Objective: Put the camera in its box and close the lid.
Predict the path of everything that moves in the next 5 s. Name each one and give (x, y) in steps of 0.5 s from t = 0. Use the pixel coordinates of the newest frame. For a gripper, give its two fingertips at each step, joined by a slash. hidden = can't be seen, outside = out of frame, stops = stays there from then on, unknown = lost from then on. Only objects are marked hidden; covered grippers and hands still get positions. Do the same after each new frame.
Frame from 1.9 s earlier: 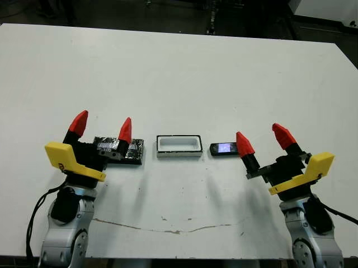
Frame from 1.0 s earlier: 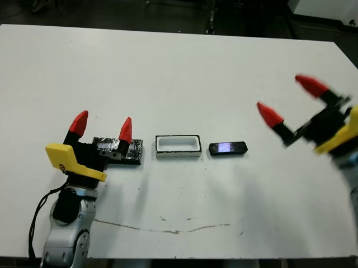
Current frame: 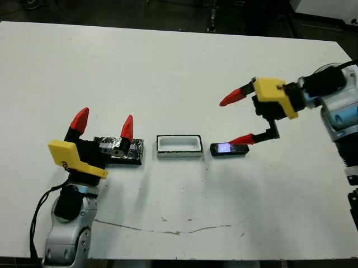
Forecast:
small black camera: (229, 149) (229, 149) (229, 149) (229, 149) (229, 149) (226, 145) (215, 127) (203, 109) (190, 109) (183, 119) (183, 130)
right gripper: (229, 143)/(220, 105) (225, 152)/(214, 117) (222, 159)/(210, 126) (219, 162)/(209, 132) (216, 160)/(209, 141) (211, 155)/(207, 143) (198, 133)/(196, 121) (185, 110)/(186, 98) (171, 105)/(173, 94) (163, 114)/(167, 104) (162, 127)/(166, 117)

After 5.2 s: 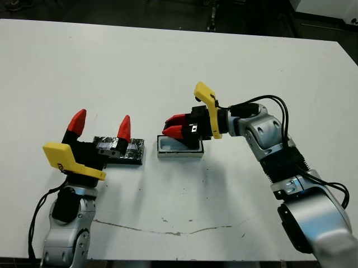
small black camera: (182, 135) (182, 138) (182, 140) (181, 142) (180, 144) stops
left gripper: (85, 109)/(128, 115) (85, 109)/(128, 115) (85, 109)/(128, 115) (85, 109)/(128, 115) (85, 110)/(128, 116) (85, 111)/(128, 117) (84, 110)/(127, 116) (77, 99)/(122, 109) (99, 86)/(124, 123) (121, 103)/(121, 143) (132, 117)/(124, 156)
right gripper: (162, 132)/(165, 123) (163, 137)/(164, 127) (163, 142)/(163, 131) (166, 148)/(165, 130) (170, 155)/(167, 128) (182, 133)/(187, 101) (202, 115)/(217, 84) (252, 139)/(268, 132) (259, 139)/(265, 137) stops

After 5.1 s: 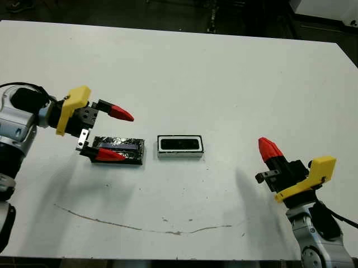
glossy black box lid: (117, 151) (117, 151) (117, 151) (117, 151) (117, 150) (118, 148) (118, 145) (121, 135) (134, 132) (144, 135) (152, 139)
left gripper: (134, 120)/(125, 159) (136, 124)/(126, 161) (137, 127)/(128, 163) (136, 130)/(126, 164) (133, 130)/(125, 164) (130, 131)/(126, 161) (128, 133)/(128, 157) (127, 122)/(133, 143) (138, 118)/(145, 140) (149, 122)/(155, 144) (157, 127)/(162, 149)

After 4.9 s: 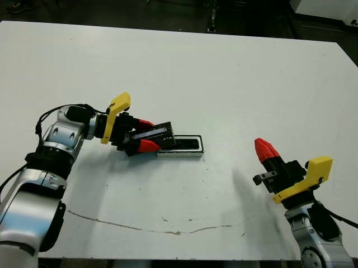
glossy black box lid: (150, 139) (159, 141) (166, 142) (175, 143) (181, 143) (183, 144) (184, 146) (183, 146) (180, 146) stops
left gripper: (156, 126)/(161, 148) (164, 128)/(169, 151) (171, 128)/(176, 152) (180, 129)/(185, 153) (187, 130)/(191, 154) (189, 132)/(192, 155) (191, 130)/(193, 157) (190, 126)/(192, 158) (178, 126)/(183, 158) (152, 127)/(161, 156) (161, 118)/(173, 140)

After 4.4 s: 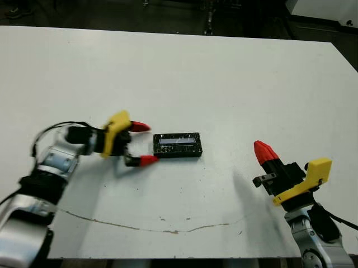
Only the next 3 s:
left gripper: (150, 129)/(158, 159) (159, 120)/(170, 143) (167, 111)/(182, 127) (175, 106)/(191, 116) (181, 118)/(190, 123) (184, 127)/(188, 128) (183, 129)/(186, 131)

